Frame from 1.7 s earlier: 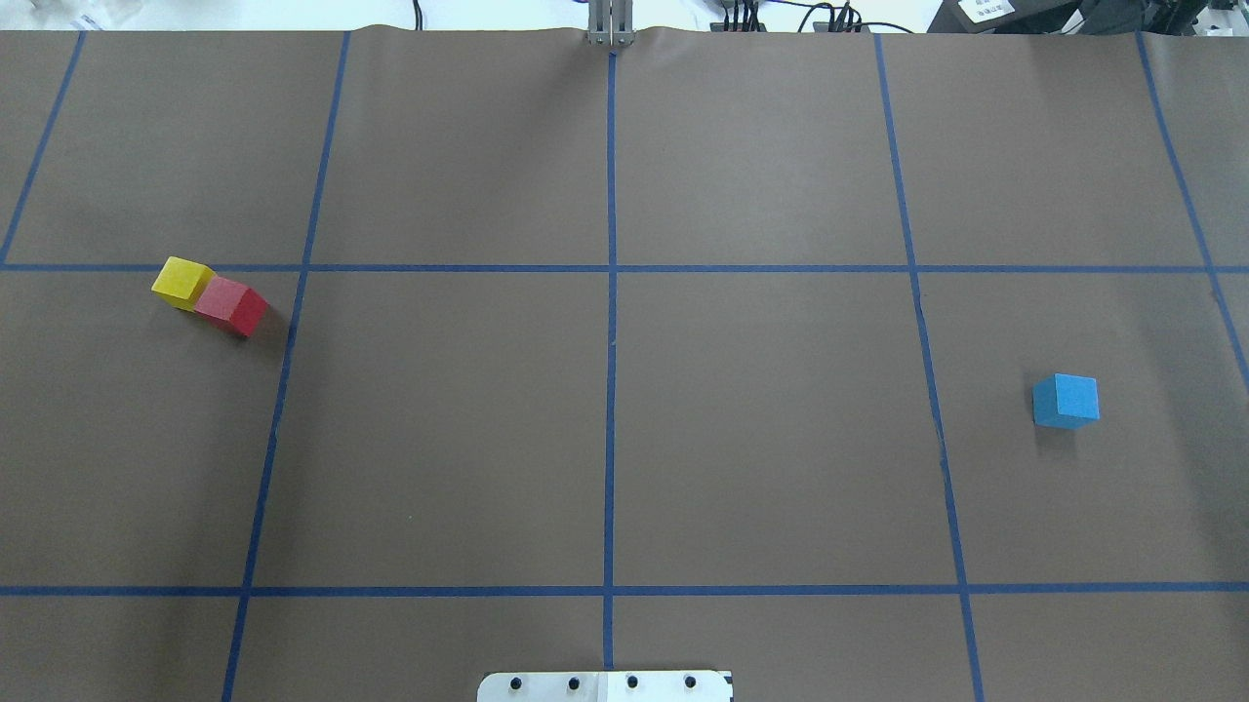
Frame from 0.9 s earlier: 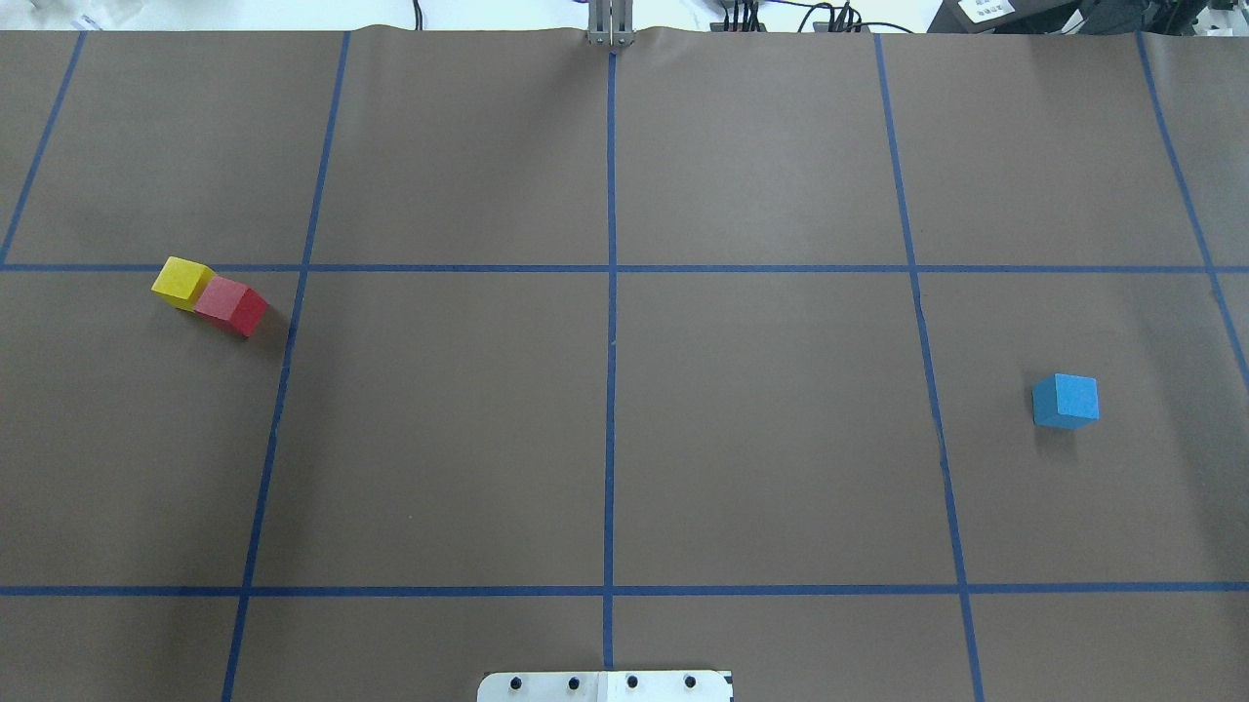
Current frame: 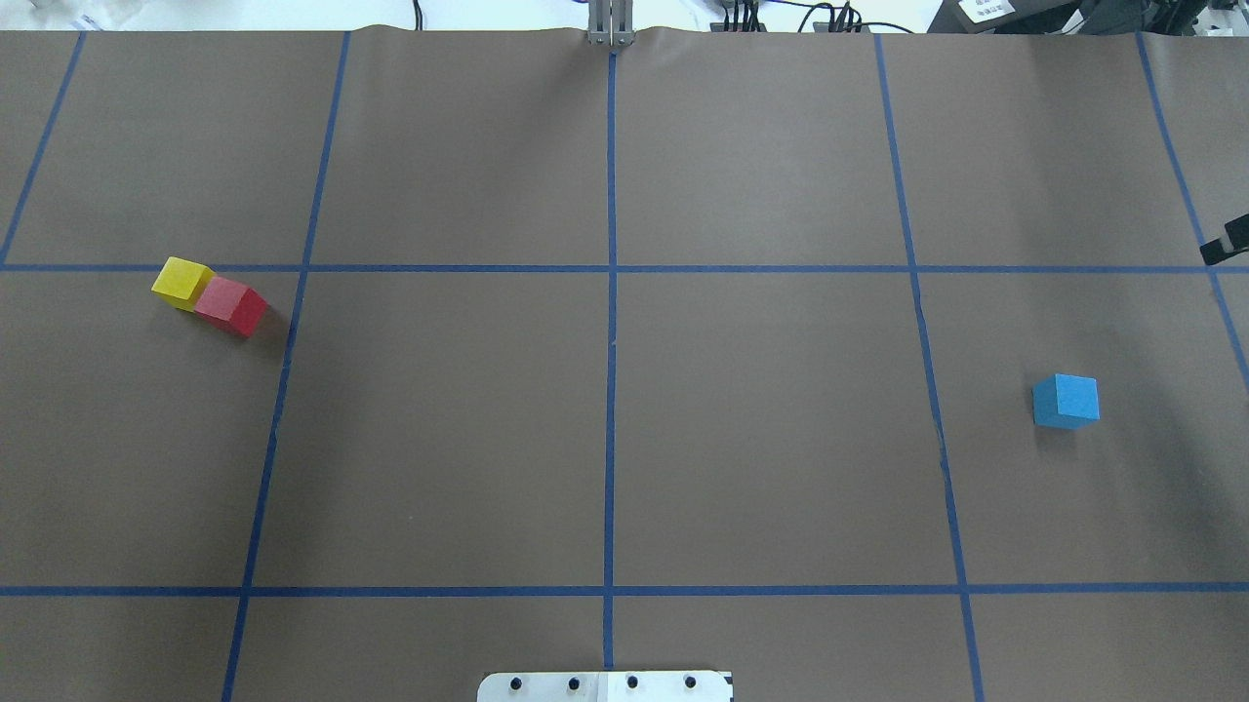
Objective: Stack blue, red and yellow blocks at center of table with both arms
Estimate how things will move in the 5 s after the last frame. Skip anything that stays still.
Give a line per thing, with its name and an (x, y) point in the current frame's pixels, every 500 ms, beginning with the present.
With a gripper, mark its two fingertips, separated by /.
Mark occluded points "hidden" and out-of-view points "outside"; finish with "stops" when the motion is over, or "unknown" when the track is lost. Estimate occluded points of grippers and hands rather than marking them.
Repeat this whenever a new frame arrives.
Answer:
blue block: (1066, 402) (1066, 402) (1066, 402) (1065, 402) (1064, 402) (1064, 386) (1065, 364) (1065, 341) (956, 321) (809, 302) (668, 286)
robot's right gripper: (1213, 255)/outside (1103, 318)/(1156, 300) (1048, 368)/(1105, 349) (1035, 387)/(1072, 340) (1056, 410)/(1073, 352) (1065, 419)/(1081, 362) (1064, 413)/(1077, 372) (1069, 378)/(1086, 350) (958, 267)/(996, 258) (715, 260)/(762, 263) (616, 295)/(659, 301)

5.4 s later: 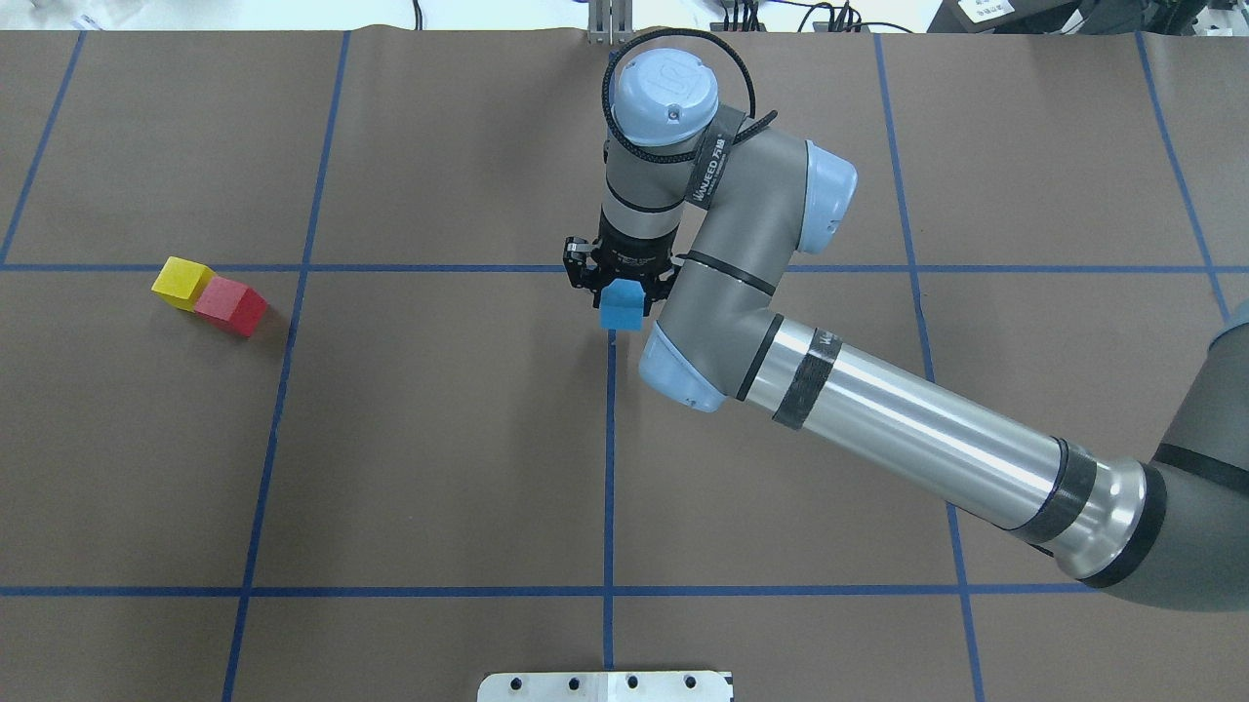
blue block: (623, 304) (612, 326) stops
robot's left gripper: outside outside outside outside (75, 269)/(157, 226) (173, 286)/(240, 238) (187, 304)/(251, 258) (202, 330)/(264, 286) (207, 337)/(268, 294) (204, 339)/(265, 297) (201, 334)/(258, 294)
robot's right gripper: (598, 308)/(640, 314) (588, 322)/(640, 328) (578, 266)/(652, 279) (696, 205)/(772, 225) (756, 192)/(830, 208) (774, 190)/(848, 204) (776, 191)/(850, 204) (776, 197)/(850, 209) stops

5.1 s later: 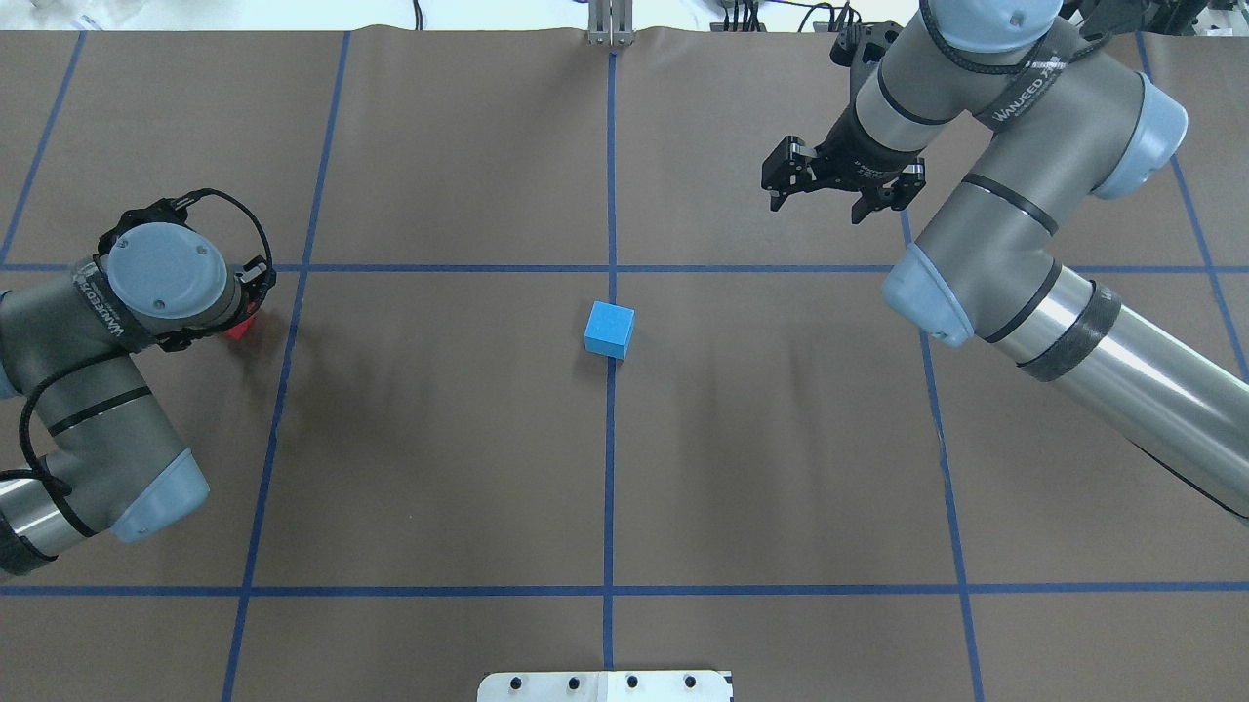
red block: (228, 310) hidden (260, 286) (340, 298) hidden hidden hidden hidden hidden (611, 305) (609, 306)
robot's left gripper: (203, 330)/(254, 295) (209, 309)/(247, 285) (204, 294)/(252, 275) (357, 321)/(407, 319) (521, 333)/(569, 341) (585, 327)/(630, 336) (593, 311)/(636, 324) (592, 294)/(635, 308) (590, 305)/(631, 319) (586, 312)/(627, 325) (578, 309)/(650, 323)
robot's right gripper: (778, 204)/(851, 216) (777, 206)/(851, 217) (778, 205)/(851, 216) (782, 205)/(855, 216) (785, 203)/(859, 213) (802, 197)/(876, 207) (854, 187)/(927, 193) (875, 181)/(948, 187) stops

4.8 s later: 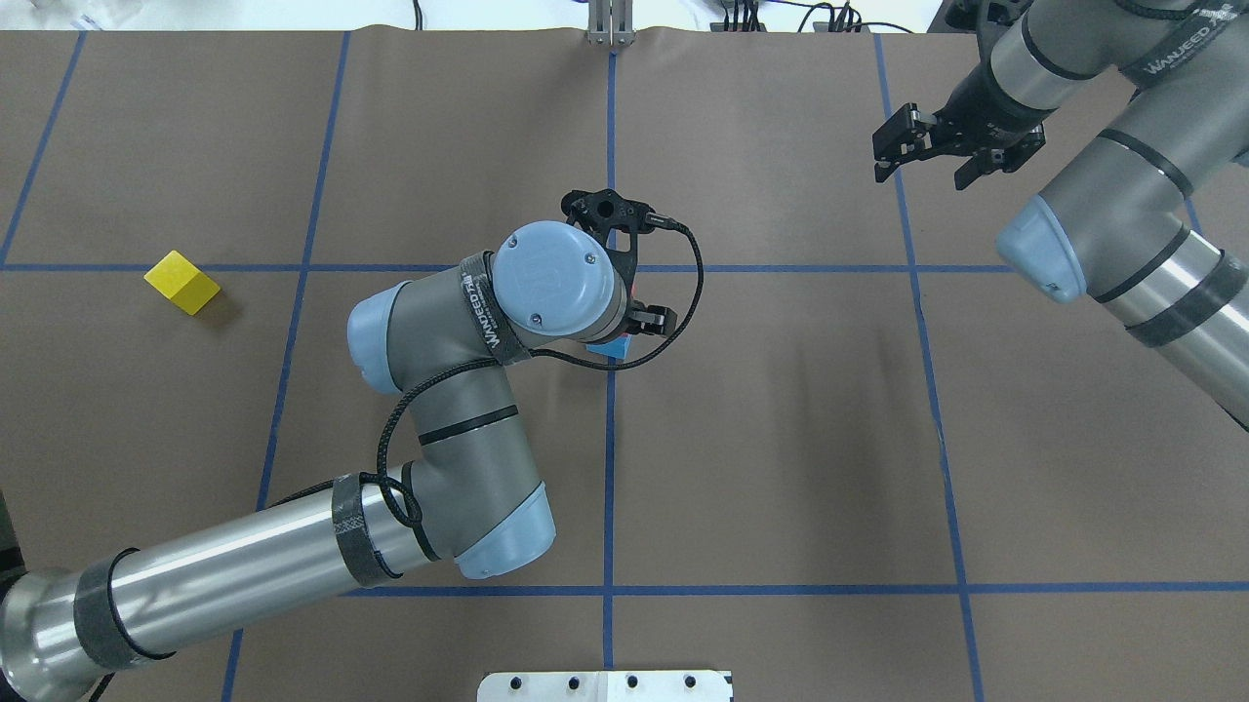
yellow block: (183, 283) (183, 283) (183, 283) (183, 283) (183, 283) (183, 283) (183, 283) (197, 287) (225, 279) (335, 241) (477, 235)
robot's left gripper: (581, 310)/(645, 324) (531, 267)/(608, 279) (218, 186)/(295, 222) (99, 184)/(162, 232) (114, 200)/(172, 241) (139, 234)/(196, 270) (148, 254)/(205, 288) (158, 268)/(208, 299) (207, 280)/(240, 296) (291, 222)/(337, 235) (513, 236)/(564, 241)

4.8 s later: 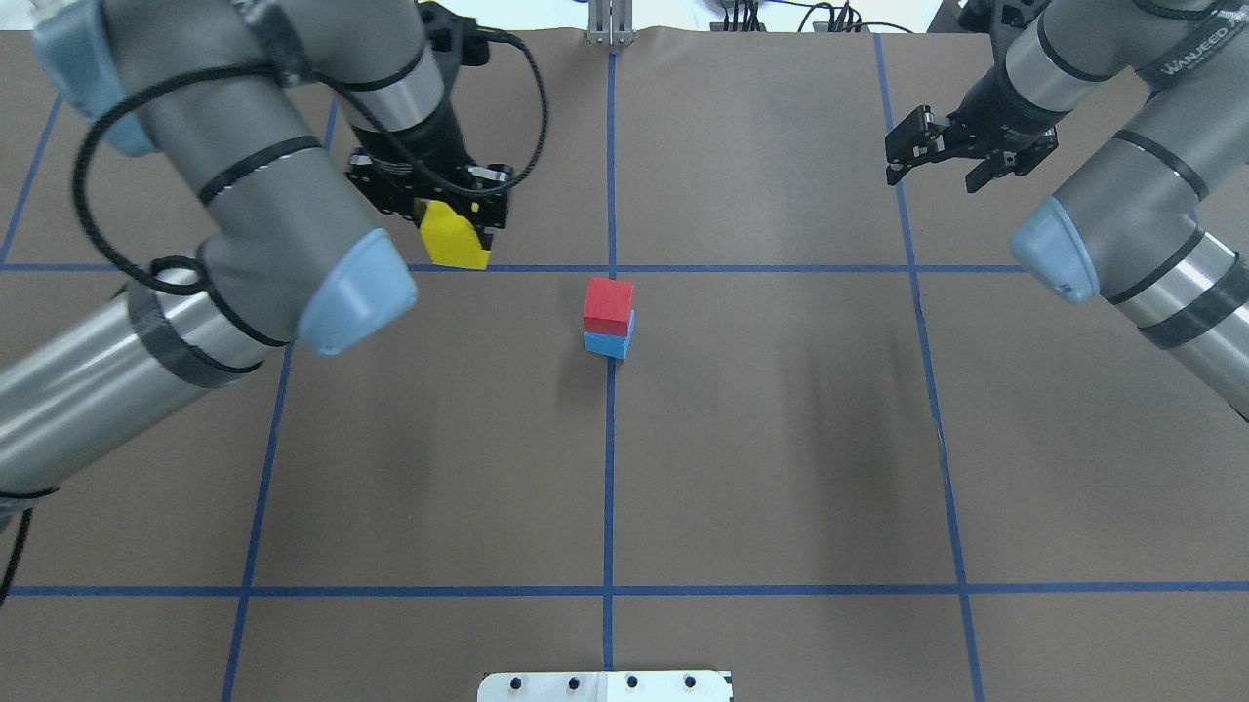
yellow block: (455, 234) (520, 246) (580, 266) (605, 278) stops
robot's left gripper: (438, 234)/(488, 241) (581, 241)/(630, 243) (589, 269)/(635, 272) (585, 280)/(631, 283) (565, 274)/(643, 280) (434, 230)/(512, 240) (139, 148)/(217, 178) outside outside outside outside
robot's right gripper: (893, 179)/(966, 185) (896, 182)/(969, 188) (896, 181)/(969, 187) (896, 182)/(969, 188) (900, 177)/(973, 182) (910, 165)/(984, 170) (946, 104)/(1022, 111) (1166, 205)/(1243, 197) outside outside outside

